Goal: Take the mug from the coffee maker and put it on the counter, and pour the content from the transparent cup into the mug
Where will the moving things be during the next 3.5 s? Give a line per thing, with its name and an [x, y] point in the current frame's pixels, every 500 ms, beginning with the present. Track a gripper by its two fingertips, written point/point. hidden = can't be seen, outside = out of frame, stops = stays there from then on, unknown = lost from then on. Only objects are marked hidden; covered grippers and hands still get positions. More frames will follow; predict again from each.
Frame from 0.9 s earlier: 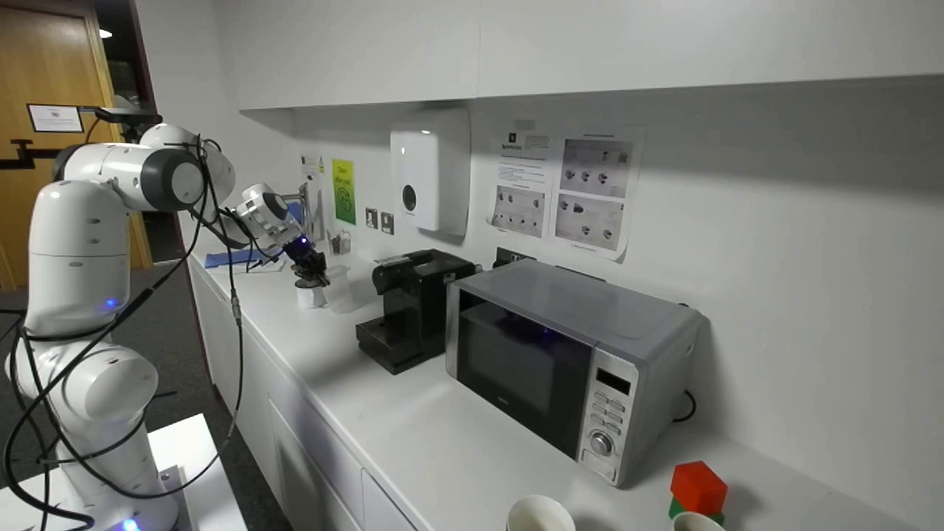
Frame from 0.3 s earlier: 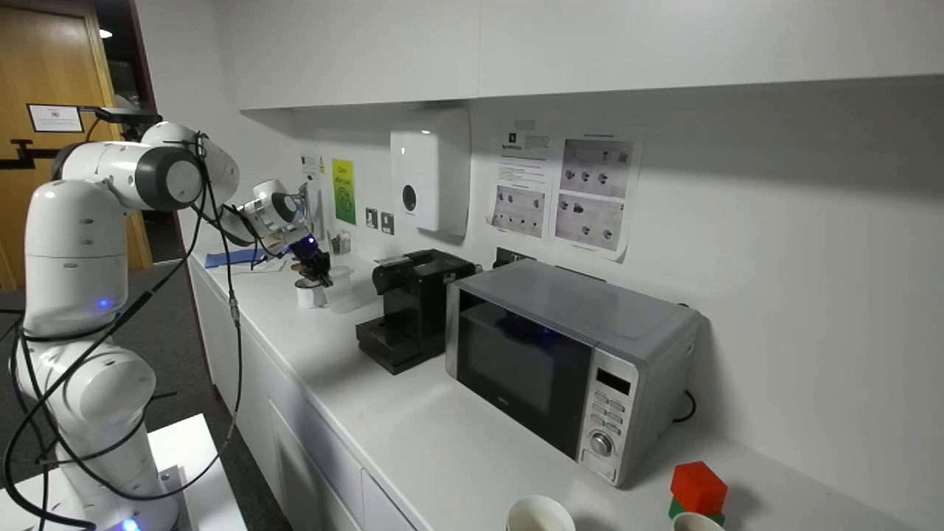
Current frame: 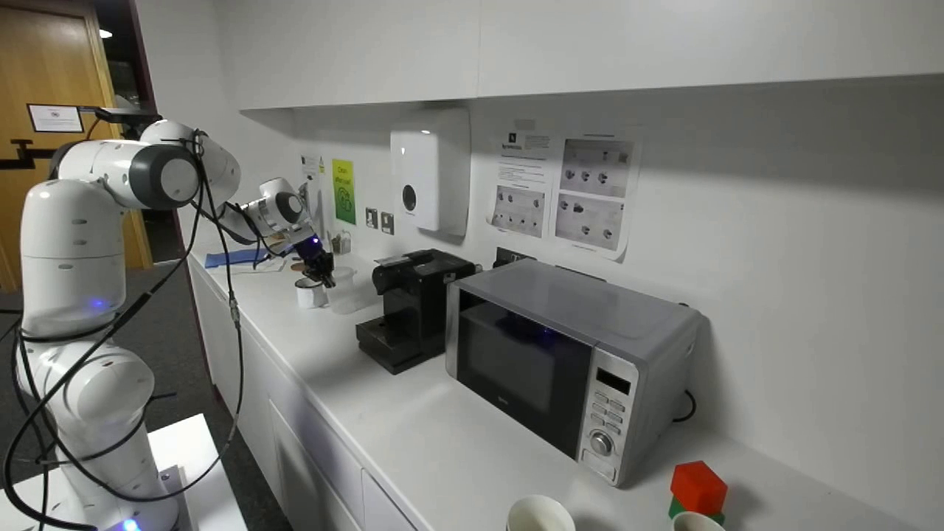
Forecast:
gripper: [332, 288]/[334, 286] [332, 288]/[334, 287] [331, 289]/[333, 288] [331, 291]/[335, 287] [325, 292]/[338, 280] [319, 281]/[332, 268] stops

